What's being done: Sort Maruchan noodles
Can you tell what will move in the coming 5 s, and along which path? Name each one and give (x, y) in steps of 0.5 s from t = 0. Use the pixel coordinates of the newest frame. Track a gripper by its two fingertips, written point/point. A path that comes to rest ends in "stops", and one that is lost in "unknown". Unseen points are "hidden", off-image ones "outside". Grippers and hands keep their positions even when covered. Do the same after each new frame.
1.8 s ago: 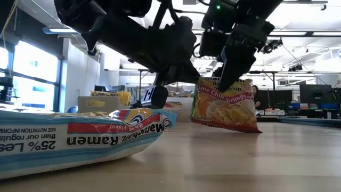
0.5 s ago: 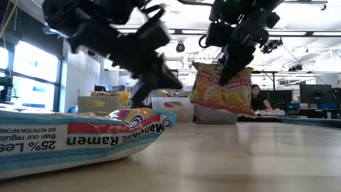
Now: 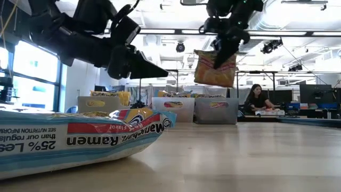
lime chili shrimp ramen packet: (215, 69) (216, 90) (215, 96) (214, 102) (214, 105) (215, 107) stops
robot's right gripper: (214, 68)/(212, 69) (215, 87)/(213, 86) (212, 97)/(210, 97) (210, 102)/(209, 101) (212, 103)/(210, 101) (207, 88)/(206, 87) (215, 90)/(214, 90) (212, 99)/(212, 99) (211, 98)/(211, 98) (211, 90)/(211, 89) (219, 93)/(218, 92)

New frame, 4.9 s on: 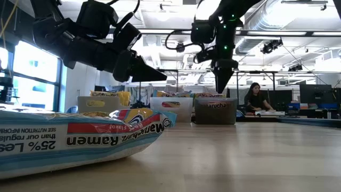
robot's left gripper: (167, 78)/(167, 78) (167, 79)/(167, 79) (167, 79)/(167, 79) (167, 79)/(167, 79) (167, 79)/(167, 79) (167, 79)/(167, 79) (167, 79)/(167, 79) (166, 80)/(166, 80) (167, 80)/(167, 80) (151, 97)/(150, 97) (138, 72)/(125, 66)
robot's right gripper: (219, 93)/(218, 92) (213, 97)/(213, 97) (210, 101)/(210, 101) (209, 100)/(209, 100) (204, 96)/(204, 96) (207, 95)/(207, 95) (211, 82)/(211, 80) (199, 78)/(199, 78) (206, 67)/(206, 67) (212, 72)/(212, 72) (213, 69)/(213, 69)

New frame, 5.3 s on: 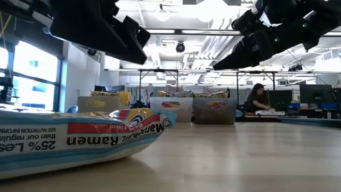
blue and yellow beef ramen packet: (77, 139) (77, 139) (70, 137) (86, 135) (138, 112) (152, 105) (147, 122) (152, 122) (170, 124) (187, 125) (211, 127)
robot's left gripper: (144, 61)/(127, 53) (157, 109)/(134, 108) (129, 144)/(111, 144) (145, 104)/(145, 103) (166, 78)/(166, 78) (166, 54)/(166, 54) (154, 78)/(154, 78) (135, 111)/(135, 111) (172, 85)/(172, 85) (142, 113)/(142, 113) (168, 134)/(168, 134)
robot's right gripper: (213, 68)/(213, 68) (213, 68)/(213, 68) (213, 69)/(213, 69) (214, 72)/(214, 72) (215, 67)/(215, 78) (189, 83)/(190, 96) (176, 93)/(176, 103) (173, 115)/(173, 116) (203, 80)/(203, 80) (211, 119)/(211, 119) (177, 108)/(177, 108)

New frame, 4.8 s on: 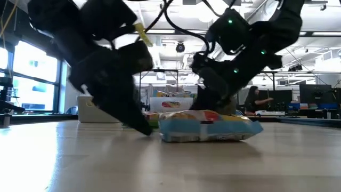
blue and yellow beef ramen packet: (208, 126) (215, 127) (222, 127) (217, 126) (208, 124) (205, 113) (203, 106) (203, 104) (198, 94) (189, 78) (180, 61)
robot's left gripper: (150, 134)/(150, 134) (170, 98)/(170, 98) (185, 102)/(185, 100) (191, 114)/(195, 108) (197, 126)/(199, 122) (198, 106)/(198, 106) (196, 80)/(196, 80) (197, 79)/(197, 79) (195, 72)/(195, 72) (160, 46)/(159, 44) (130, 47)/(129, 47)
robot's right gripper: (185, 121)/(185, 121) (214, 91)/(214, 91) (297, 124)/(297, 124) (274, 135)/(274, 135) (264, 133)/(264, 133) (267, 109)/(267, 109) (240, 74)/(238, 80) (212, 80)/(208, 99) (194, 89)/(194, 103) (188, 73)/(187, 79) (181, 60)/(181, 61)

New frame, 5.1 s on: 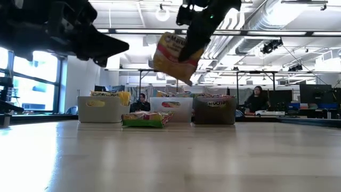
blue and yellow beef ramen packet: (178, 58) (177, 87) (176, 96) (174, 100) (171, 104) stops
lime chili shrimp ramen packet: (147, 119) (147, 119) (147, 119) (147, 119) (147, 119) (147, 119) (147, 119) (154, 120) (163, 120) (173, 120) (170, 119)
robot's left gripper: (129, 47)/(129, 47) (129, 47)/(129, 47) (129, 47)/(129, 47) (129, 49)/(129, 48) (129, 49)/(129, 48) (130, 73)/(130, 72) (126, 97)/(127, 98) (138, 120)/(138, 120) (191, 117)/(191, 117) (165, 85)/(165, 85) (151, 96)/(153, 96)
robot's right gripper: (180, 60)/(180, 61) (180, 88)/(179, 88) (178, 99)/(177, 98) (175, 88)/(174, 86) (171, 88)/(171, 88) (183, 67)/(183, 67) (202, 74)/(202, 74) (206, 82)/(206, 82) (203, 86)/(205, 88) (191, 110)/(193, 111) (181, 120)/(181, 120)

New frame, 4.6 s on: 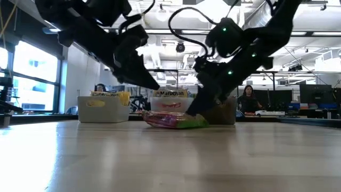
lime chili shrimp ramen packet: (175, 120) (169, 119) (162, 118) (160, 118) (161, 119) (165, 118) (171, 103) (169, 104) (169, 104) (171, 103) (173, 100)
robot's left gripper: (158, 88)/(158, 88) (151, 96)/(153, 96) (149, 103)/(154, 99) (154, 118)/(159, 110) (160, 117)/(161, 113) (163, 107)/(163, 107) (167, 77)/(167, 77) (166, 80)/(166, 80) (166, 79)/(166, 79) (166, 79)/(166, 79) (170, 73)/(170, 73)
robot's right gripper: (188, 114)/(189, 114) (183, 122)/(183, 122) (185, 123)/(185, 123) (184, 123)/(184, 123) (183, 122)/(183, 122) (200, 96)/(198, 98) (204, 86)/(202, 90) (198, 82)/(198, 87) (199, 83)/(198, 87) (198, 83)/(201, 91) (189, 74)/(190, 88)

